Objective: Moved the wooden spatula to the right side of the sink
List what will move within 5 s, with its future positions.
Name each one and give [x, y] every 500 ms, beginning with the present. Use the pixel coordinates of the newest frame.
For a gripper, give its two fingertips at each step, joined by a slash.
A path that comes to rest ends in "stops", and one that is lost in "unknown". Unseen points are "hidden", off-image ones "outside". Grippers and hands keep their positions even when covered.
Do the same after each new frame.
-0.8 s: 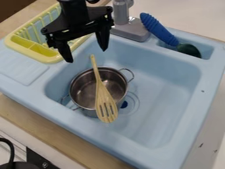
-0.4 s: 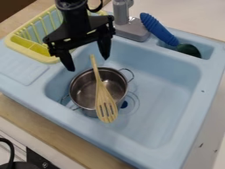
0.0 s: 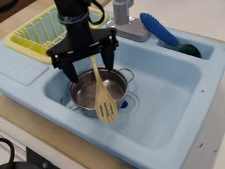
wooden slotted spatula: [103, 95] [103, 95] [103, 95] [102, 96] [101, 97] [111, 99] [129, 105] [147, 110] [159, 114] [157, 119] [154, 123]
black robot gripper: [76, 82]/[110, 71] [79, 90]/[111, 76] [83, 94]/[111, 83] [88, 94]/[108, 87] [91, 93]/[104, 89] [102, 94]/[115, 91] [122, 97]/[135, 95] [141, 100]/[154, 100] [153, 104]/[167, 104] [153, 108]/[168, 107] [146, 107]/[172, 105]

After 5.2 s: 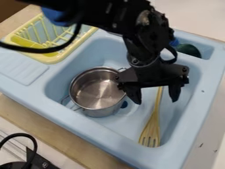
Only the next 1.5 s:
black robot gripper: [139, 104]/[174, 102] [129, 97]/[166, 91] [118, 93]/[154, 83] [96, 85]/[128, 69]

